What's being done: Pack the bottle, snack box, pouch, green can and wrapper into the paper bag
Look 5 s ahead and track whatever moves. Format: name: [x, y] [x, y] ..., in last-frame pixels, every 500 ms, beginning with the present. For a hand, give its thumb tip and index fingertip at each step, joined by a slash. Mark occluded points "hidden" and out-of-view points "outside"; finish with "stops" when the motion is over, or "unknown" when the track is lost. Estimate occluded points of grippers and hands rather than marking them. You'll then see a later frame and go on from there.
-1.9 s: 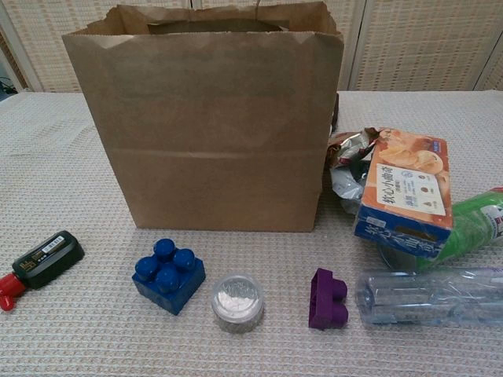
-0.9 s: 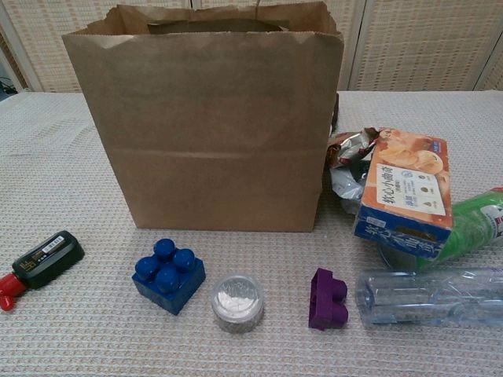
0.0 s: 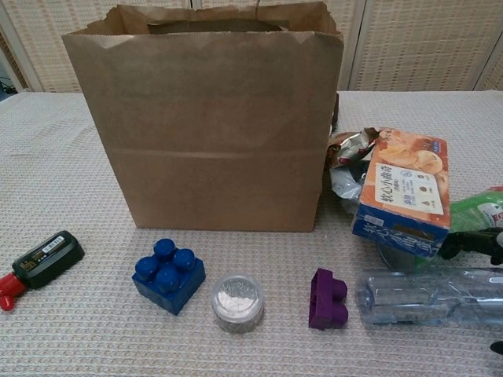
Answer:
clear plastic bottle: [442, 297] [437, 301] [437, 281] [452, 155] [461, 79] hidden hidden [236, 19] [216, 24] hidden hidden
five-fingered robot hand: [491, 346]/[441, 253] [467, 353]/[417, 265] [464, 321]/[431, 256] [476, 178]/[472, 138] [483, 92]/[497, 67] outside outside [204, 14]/[194, 0] [219, 26]/[189, 0] outside [466, 149]/[401, 58]

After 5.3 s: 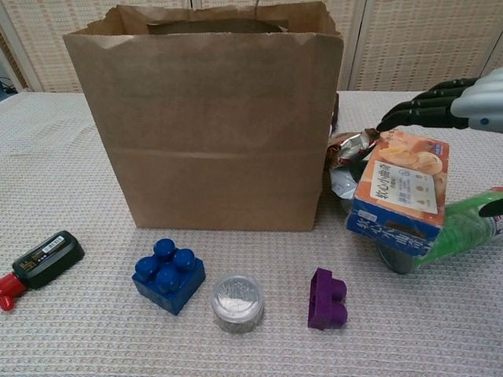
orange and blue snack box: [402, 191] [402, 191] [401, 190] [411, 162] [464, 31] hidden hidden [216, 4] [222, 11] [222, 11] hidden
five-fingered robot hand: [479, 213]/[377, 129] [462, 223]/[360, 155] [443, 227]/[344, 168] [442, 204]/[369, 144] [478, 79]/[440, 0] outside outside outside [273, 6]/[185, 0] [278, 1]/[181, 0] outside

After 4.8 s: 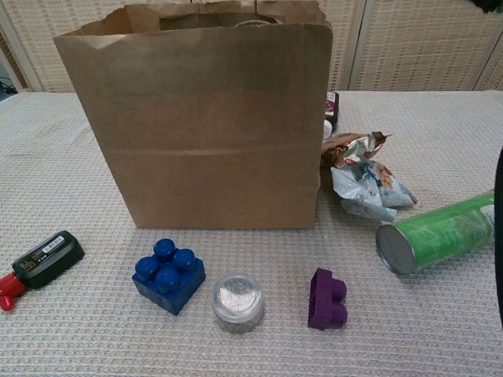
crumpled gold foil pouch: [352, 149] [352, 149] [352, 149] [352, 149] [351, 150] [362, 118] [411, 25] hidden hidden [239, 2] hidden
five-fingered robot hand: outside outside [441, 127]/[382, 31] [411, 176]/[367, 112] [356, 170]/[332, 127] [361, 129]/[351, 112] [417, 26]/[406, 19] outside outside [248, 11]/[221, 0] [300, 37]/[264, 0]

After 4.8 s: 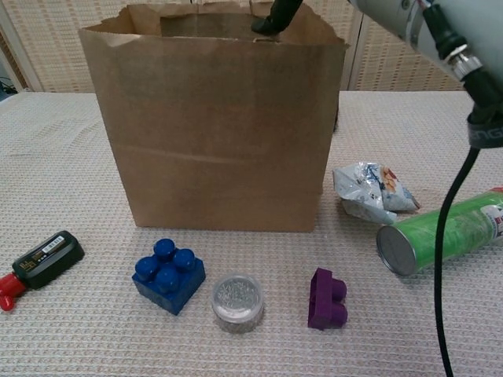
green chip can: [447, 232] [447, 232] [447, 232] [447, 232] [448, 234] [456, 199] [473, 90] hidden hidden [303, 2] [263, 13]
five-fingered robot hand: [253, 27]/[216, 0] [370, 51]/[336, 0] [466, 116]/[420, 46] [501, 231]/[423, 154] [489, 262]/[411, 194] [475, 228]/[428, 171] [492, 126]/[481, 61] outside outside outside [211, 2]/[228, 0]

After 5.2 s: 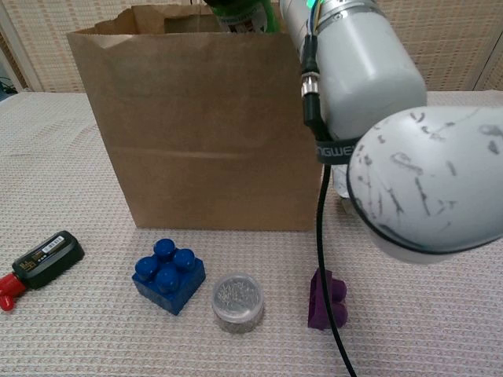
green chip can: [247, 17] [292, 16] [279, 19] [281, 22] [285, 28] [275, 42] [271, 46] stops
crumpled silver-white wrapper: [372, 192] [372, 192] [372, 192] [372, 192] [372, 192] [372, 192] [372, 192] [372, 192] [370, 194] [373, 181] [413, 116]
five-fingered robot hand: [211, 2]/[228, 0] [250, 2]/[271, 0] [247, 16]/[263, 0] [242, 10]/[266, 0] outside outside [432, 142]/[418, 53] [395, 193]/[374, 114] [373, 216]/[357, 153] [374, 183]/[370, 157] [417, 124]/[421, 96]

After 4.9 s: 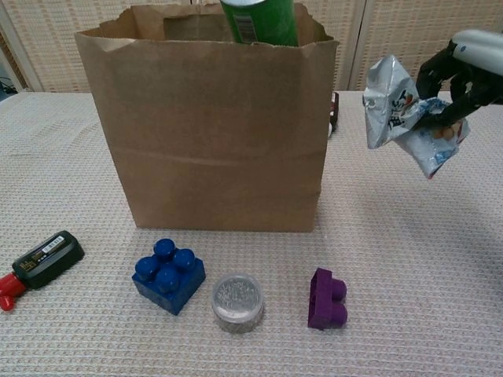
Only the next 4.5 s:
green chip can: [267, 46] [267, 46] [267, 46] [267, 46] [266, 49] [263, 51] [234, 61] stops
crumpled silver-white wrapper: [413, 116] hidden hidden hidden [201, 3] [287, 22] [266, 39] hidden hidden hidden
robot's right hand: [428, 109] outside outside outside outside outside outside outside outside outside

